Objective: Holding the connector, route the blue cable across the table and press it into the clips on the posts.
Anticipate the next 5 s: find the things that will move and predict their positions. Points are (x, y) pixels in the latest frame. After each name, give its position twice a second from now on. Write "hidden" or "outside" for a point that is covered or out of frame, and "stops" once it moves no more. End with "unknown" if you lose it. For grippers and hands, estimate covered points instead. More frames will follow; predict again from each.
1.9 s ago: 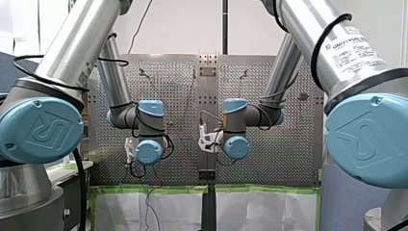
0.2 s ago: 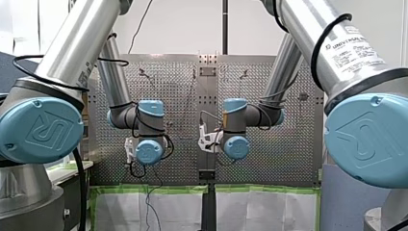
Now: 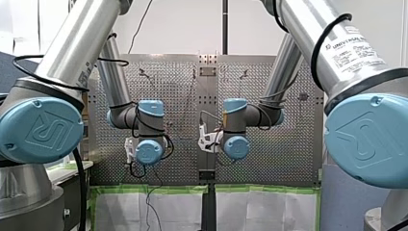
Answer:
blue cable with connector: (153, 187) (153, 187) (153, 187) (148, 188) (145, 180) (138, 172) (130, 162) (129, 154) (129, 149) (128, 143) (124, 141)
robot's left gripper: (166, 140) (166, 140) (164, 142) (161, 147) (159, 142) (141, 133) (131, 113) (136, 95) (135, 76) (136, 73) (131, 70)
robot's right gripper: (218, 138) (218, 138) (217, 140) (221, 164) (216, 158) (203, 132) (192, 107) (185, 101) (180, 97) (177, 90) (172, 90)

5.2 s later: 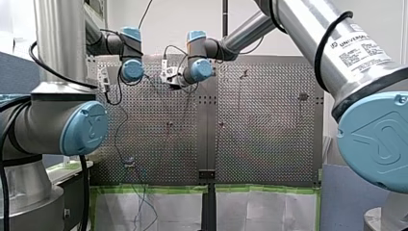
robot's right gripper: (171, 86) (166, 84) (166, 75) (166, 60) (166, 46) (165, 59) (163, 60) (162, 66) (166, 70) (169, 71) (167, 67)

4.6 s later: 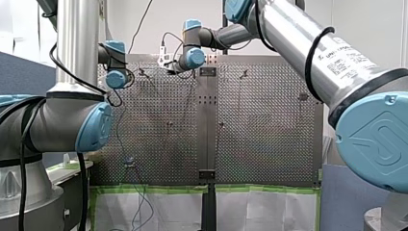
robot's left gripper: (129, 74) (127, 71) (130, 75) (132, 75) (132, 71) (134, 75) (133, 84) (132, 84) (126, 79) (128, 74) (135, 67)
robot's right gripper: (169, 71) (166, 66) (165, 69) (167, 70) (171, 71) (172, 72) (175, 76) (174, 76) (176, 73) stops

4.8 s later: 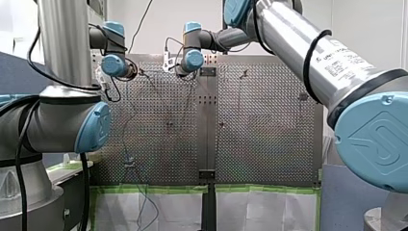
blue cable with connector: (124, 138) (126, 138) (128, 138) (129, 138) (129, 137) (129, 137) (129, 137) (129, 137) (127, 143) (136, 156) (142, 168)
robot's left gripper: (133, 70) (140, 71) (144, 69) (150, 65) (154, 70) (159, 71) (158, 71) (156, 72) (151, 80) (152, 99) (150, 118)
robot's right gripper: (178, 73) (178, 73) (178, 73) (178, 73) (178, 74) (178, 74) (178, 74) (177, 74) (177, 82) (178, 94) (180, 107)

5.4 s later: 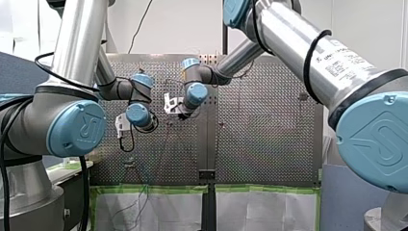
blue cable with connector: (141, 171) (142, 171) (142, 171) (140, 170) (138, 167) (138, 165) (137, 164) (137, 163) (137, 162) stops
robot's left gripper: (152, 123) (155, 122) (156, 127) (159, 124) (159, 122) (159, 124) (155, 128) (155, 126) (160, 127) (169, 115) (179, 112)
robot's right gripper: (180, 117) (184, 121) (188, 126) (191, 126) (195, 122) (199, 122) (200, 122) (201, 122) (201, 122) (201, 123) (204, 124)

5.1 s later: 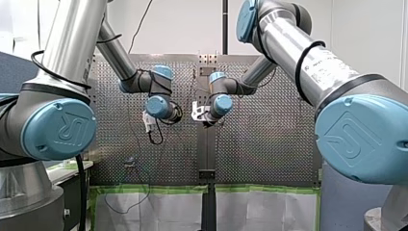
blue cable with connector: (137, 158) (137, 157) (137, 156) (137, 156) (137, 156) (137, 156) (137, 154) (138, 152) (138, 149) (137, 142) (136, 135)
robot's left gripper: (179, 114) (184, 120) (186, 123) (188, 124) (186, 125) (182, 124) (182, 124) (181, 125) (180, 116) (182, 101) (184, 87)
robot's right gripper: (205, 124) (205, 124) (205, 124) (205, 124) (205, 124) (205, 124) (205, 124) (206, 122) (207, 107) (210, 99) (210, 82)

